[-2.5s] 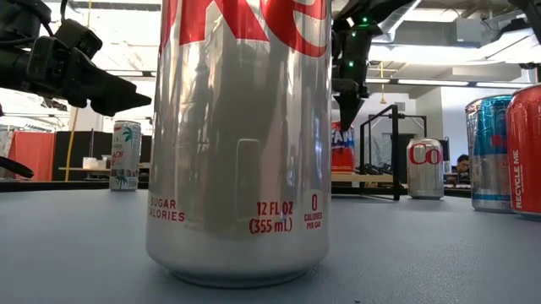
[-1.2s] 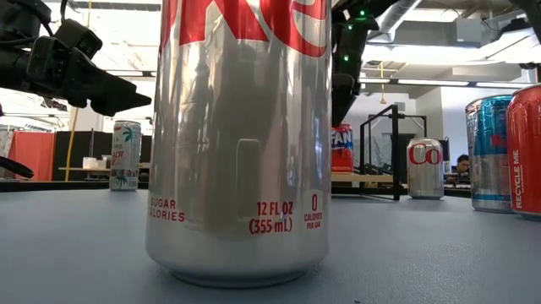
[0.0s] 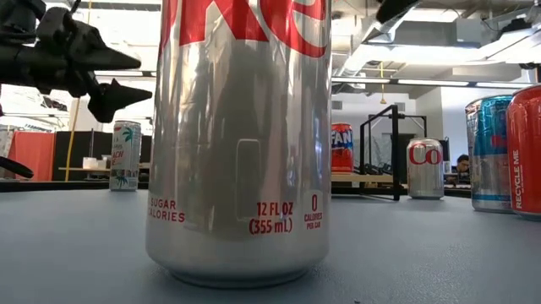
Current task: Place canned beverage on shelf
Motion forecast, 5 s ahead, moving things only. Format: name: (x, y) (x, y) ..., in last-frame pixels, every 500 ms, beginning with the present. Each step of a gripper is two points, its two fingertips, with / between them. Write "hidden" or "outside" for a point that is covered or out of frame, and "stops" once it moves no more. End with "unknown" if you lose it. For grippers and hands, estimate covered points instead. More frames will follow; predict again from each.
robot's left gripper: (151, 93)/(139, 66) (149, 95)/(153, 67) (137, 56)/(150, 39) (178, 51)/(187, 36) (256, 5)/outside (210, 1)/outside (186, 14)/outside (187, 30)/(162, 13) (186, 25)/(158, 6) (186, 25)/(158, 6) (183, 23)/(152, 2)
robot's right gripper: (379, 21)/(379, 21) (394, 21)/(394, 21) (390, 17)/(390, 17) (391, 17)/(391, 17) (418, 46)/(418, 46) (449, 31)/(449, 31) (533, 4)/(533, 4) outside outside outside outside

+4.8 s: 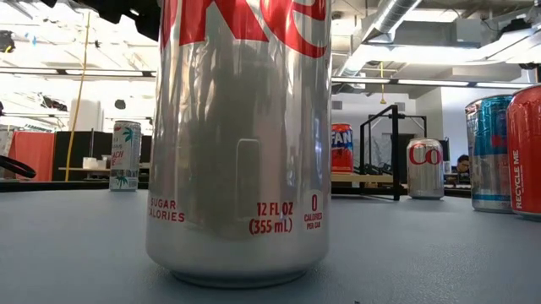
robot's left gripper: (184, 22)/(152, 1) (183, 22)/(152, 1) (183, 22)/(152, 1) (183, 23)/(152, 1) (182, 25)/(151, 4) (182, 26)/(150, 6) (183, 31)/(155, 13) (187, 44)/(171, 28) (187, 47)/(173, 32) (189, 49)/(177, 39) (188, 51)/(176, 42)
robot's right gripper: outside outside outside outside outside outside/(470, 26) (338, 71)/(343, 87) (305, 87)/(305, 94) (301, 116)/(298, 119) (300, 117)/(297, 120) (297, 111)/(293, 113)

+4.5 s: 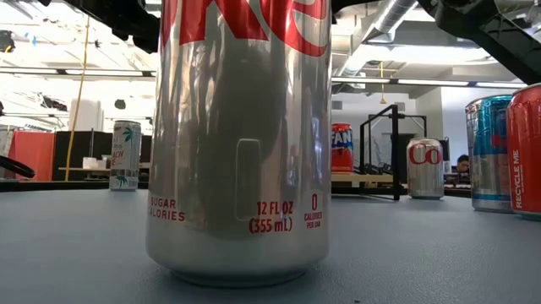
robot's left gripper: (189, 49)/(177, 39) (188, 51)/(176, 42) (186, 56)/(174, 45) (177, 71)/(171, 68) (163, 68)/(167, 67) (153, 57)/(156, 53) stops
robot's right gripper: (300, 117)/(297, 120) (297, 111)/(293, 113) (316, 82)/(317, 90) (321, 92)/(332, 102) (326, 119)/(328, 120) (313, 143)/(313, 143) (294, 134)/(294, 134) (291, 133)/(291, 133) (279, 124)/(279, 124) stops

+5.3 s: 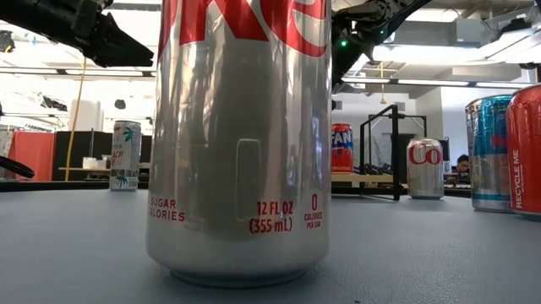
robot's right gripper: (281, 124)/(281, 124) (268, 132)/(268, 132) (259, 120)/(259, 120) (247, 126)/(247, 126) (238, 118)/(238, 118) (234, 111)/(234, 111) (232, 107)/(232, 107) (225, 112)/(225, 112) (221, 105)/(221, 105) (221, 101)/(221, 101) (274, 29)/(274, 29)

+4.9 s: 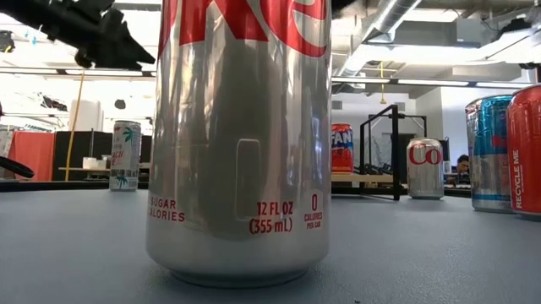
white slim can with palm tree print: (125, 155) (125, 155) (125, 155) (125, 155) (125, 155) (126, 155) (121, 138) (120, 114) (135, 86) hidden hidden
robot's left gripper: (144, 63)/(156, 60) (131, 70)/(152, 73) (125, 102)/(146, 105) (126, 121)/(145, 127) (122, 136)/(139, 142) (125, 138)/(137, 143) (127, 125)/(137, 124) (124, 102)/(128, 90) (174, 67)/(165, 40) (231, 95)/(221, 83) (232, 116)/(225, 106)
robot's right gripper: (255, 43)/(255, 43) (324, 22)/(324, 22) (337, 37)/(337, 37) (335, 41)/(335, 41) (335, 41)/(335, 41) (335, 41)/(335, 41) (332, 43)/(332, 43) (332, 41)/(332, 41) (332, 40)/(332, 40) (332, 42)/(332, 42) (333, 47)/(333, 47)

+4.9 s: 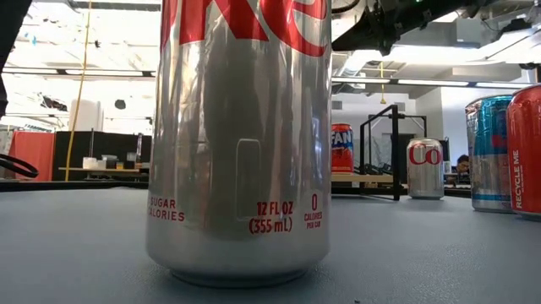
robot's left gripper: (231, 116)/(223, 107) (241, 115)/(233, 102) (241, 107)/(231, 96) (232, 67)/(209, 51) (222, 76)/(187, 64) (241, 77)/(206, 66) (248, 78)/(196, 70) (266, 78)/(211, 83) (266, 104)/(211, 107) (253, 103)/(211, 104) (237, 107)/(201, 104)
robot's right gripper: (333, 47)/(333, 47) (334, 49)/(334, 49) (334, 49)/(334, 49) (334, 49)/(334, 49) (335, 53)/(335, 53) (335, 53)/(335, 53) (339, 61)/(339, 61) stops

